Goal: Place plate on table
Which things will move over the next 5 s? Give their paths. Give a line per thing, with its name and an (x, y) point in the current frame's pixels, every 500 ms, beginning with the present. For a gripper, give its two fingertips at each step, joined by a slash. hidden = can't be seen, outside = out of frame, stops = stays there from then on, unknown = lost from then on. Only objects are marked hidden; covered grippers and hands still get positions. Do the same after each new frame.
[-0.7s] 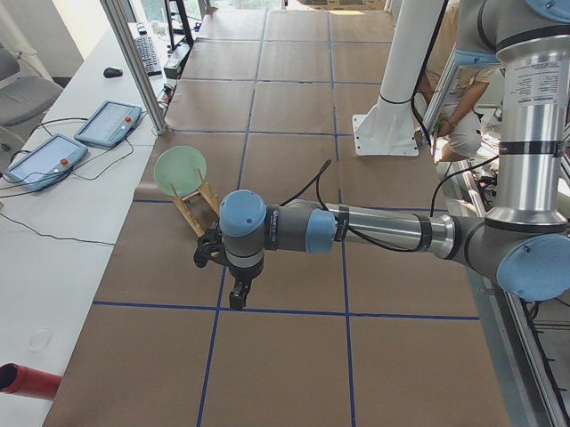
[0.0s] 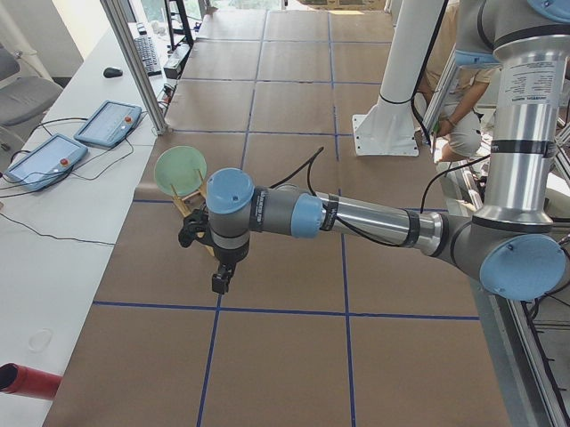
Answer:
light green plate: (180, 171) (180, 171) (180, 171) (180, 171) (180, 171) (180, 171) (180, 170) (181, 169) (185, 147) (190, 124) (211, 121)
black robot gripper: (217, 293)/(223, 292) (191, 260)/(197, 260) (165, 227)/(171, 228) (172, 199)/(177, 199) (182, 174)/(187, 174) (184, 166)/(188, 166) (184, 163)/(189, 163) (184, 162)/(189, 162) (189, 139)/(193, 139) (194, 115)/(198, 115) (209, 107)/(214, 107)

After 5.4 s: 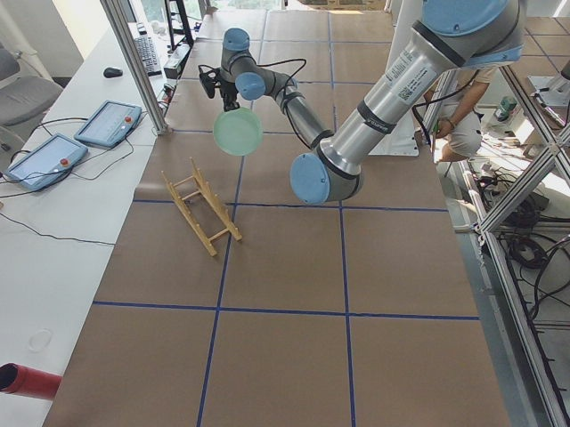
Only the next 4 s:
light green plate: (238, 132) (261, 147) (284, 162) (288, 166) stops
black robot gripper: (229, 112)/(234, 111) (253, 129)/(256, 128) (277, 147)/(279, 144) (259, 153)/(261, 150) (233, 156)/(236, 155) (213, 210)/(219, 209) (194, 266)/(203, 266) (196, 298)/(205, 298) (200, 308)/(209, 308)

